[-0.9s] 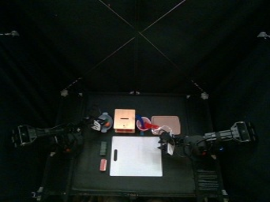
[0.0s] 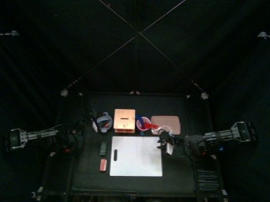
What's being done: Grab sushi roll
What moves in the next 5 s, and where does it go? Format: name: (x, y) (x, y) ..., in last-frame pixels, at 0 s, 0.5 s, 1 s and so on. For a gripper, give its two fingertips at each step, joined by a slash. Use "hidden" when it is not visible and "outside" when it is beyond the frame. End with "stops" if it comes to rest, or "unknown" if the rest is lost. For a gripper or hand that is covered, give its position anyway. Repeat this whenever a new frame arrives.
robot's left gripper: (107, 115)/(111, 122) (116, 131)/(117, 140) (120, 140)/(119, 150) (121, 140)/(119, 150) (121, 137)/(120, 147) (118, 136)/(120, 144) (112, 139)/(115, 142) (115, 137)/(117, 140) (108, 137)/(113, 141) (100, 141)/(107, 143) (100, 145)/(108, 148)

